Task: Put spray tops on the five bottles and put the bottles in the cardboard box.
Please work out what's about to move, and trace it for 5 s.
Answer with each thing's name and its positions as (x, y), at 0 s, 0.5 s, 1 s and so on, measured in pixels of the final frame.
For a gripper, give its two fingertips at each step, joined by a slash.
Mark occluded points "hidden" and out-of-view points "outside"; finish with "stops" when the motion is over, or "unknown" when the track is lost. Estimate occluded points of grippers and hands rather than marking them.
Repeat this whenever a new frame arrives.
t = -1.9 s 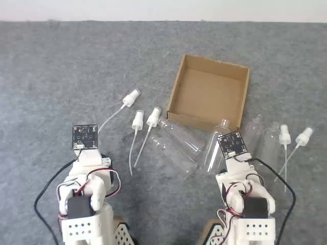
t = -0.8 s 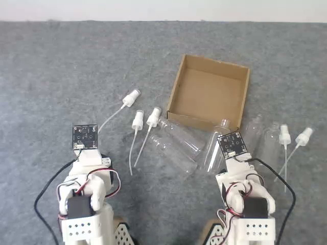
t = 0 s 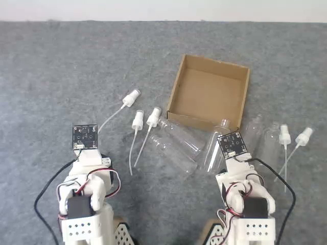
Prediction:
clear plastic bottle: (268, 147) (268, 147) (268, 147) (268, 147) (268, 147) (268, 147) (268, 147) (268, 147) (280, 145) (295, 142) (307, 139)
right gripper: (227, 161)/(232, 159) (230, 160)/(235, 158) (232, 159)/(237, 157) (235, 157)/(242, 155) (244, 148)/(257, 148) (253, 140)/(272, 141) (259, 138)/(278, 140) (262, 140)/(279, 143) (274, 138)/(291, 142) (289, 136)/(305, 141) (300, 134)/(317, 139)

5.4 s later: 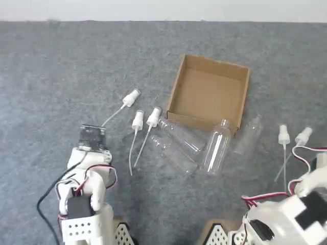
left gripper: (95, 154)/(100, 155) (96, 154)/(101, 155) (92, 151)/(100, 154) (89, 149)/(99, 153) (103, 116)/(115, 123) (117, 92)/(130, 101) (123, 94)/(133, 101) (121, 89)/(128, 94) (110, 99)/(117, 102) (106, 129)/(113, 131) (108, 133)/(115, 136)

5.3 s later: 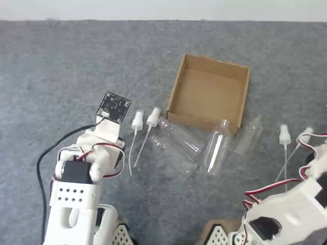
clear plastic bottle: hidden hidden (188, 120) (152, 139) (138, 146) (137, 146) (137, 146) (137, 146) (138, 146) (139, 141) (140, 136)
white spray top with tube: hidden hidden (89, 107) (85, 78) (96, 69) (97, 70) (90, 70) (104, 70) (108, 75) (113, 87) (119, 98)
left gripper: (109, 136)/(117, 139) (106, 122)/(114, 125) (87, 95)/(99, 96) (77, 62)/(92, 60) (87, 51)/(103, 49) (89, 54)/(104, 51) (80, 54)/(96, 52) (96, 54)/(111, 52) (101, 59)/(115, 58) (104, 72)/(118, 70) (110, 83)/(124, 82)
right gripper: outside (264, 115)/(284, 113) (178, 128)/(196, 113) (140, 145)/(158, 128) (124, 152)/(142, 134) (124, 152)/(142, 134) (124, 152)/(142, 134) (124, 152)/(142, 134) (125, 154)/(143, 135) (124, 145)/(141, 126) (124, 137)/(140, 118)

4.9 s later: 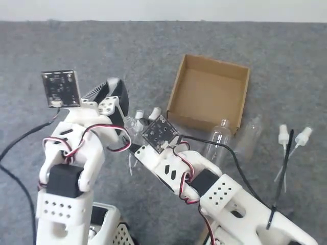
clear plastic bottle: (139, 137) (144, 132) (148, 126) (148, 126) (150, 128) (155, 124) (158, 103) (154, 91) (155, 97) (177, 76) (194, 58)
white spray top with tube: (117, 97) (129, 104) (142, 106) (141, 106) (143, 110) (148, 105) (150, 80) (145, 66) (146, 75) (175, 57) (197, 40)
left gripper: (107, 82)/(121, 80) (119, 90)/(133, 90) (113, 87)/(133, 88) (116, 76)/(133, 78) (119, 83)/(137, 86) (107, 92)/(126, 93) (115, 104)/(139, 109) (133, 113)/(161, 124) (134, 113)/(162, 125) (134, 114)/(152, 121) (134, 116)/(137, 117)
right gripper: (123, 138)/(140, 119) (128, 133)/(143, 113) (134, 126)/(153, 108) (134, 126)/(154, 109) (135, 128)/(154, 111) (141, 125)/(161, 108) (144, 103)/(165, 88) (139, 91)/(160, 79) (138, 98)/(160, 85) (161, 71)/(184, 63) (180, 47)/(203, 44)

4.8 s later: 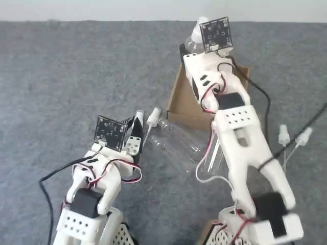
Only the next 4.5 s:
clear plastic bottle: (196, 56) (193, 61) (195, 70) (196, 72) (198, 72) stops
white spray top with tube: (199, 37) (195, 45) (198, 54) (199, 55) (201, 55) stops
left gripper: (134, 116)/(137, 117) (134, 116)/(137, 117) (134, 116)/(137, 117) (134, 116)/(137, 117) (134, 116)/(137, 117) (134, 116)/(137, 117) (134, 116)/(137, 117) (135, 114)/(138, 115) (131, 113)/(135, 114) (122, 119)/(126, 120)
right gripper: (181, 44)/(204, 41) (178, 52)/(200, 49) (185, 67)/(204, 63) (186, 71)/(207, 66) (186, 71)/(209, 67) (185, 72)/(211, 67) (188, 65)/(212, 61) (199, 73)/(224, 67) (264, 96)/(292, 94) (295, 115)/(317, 119)

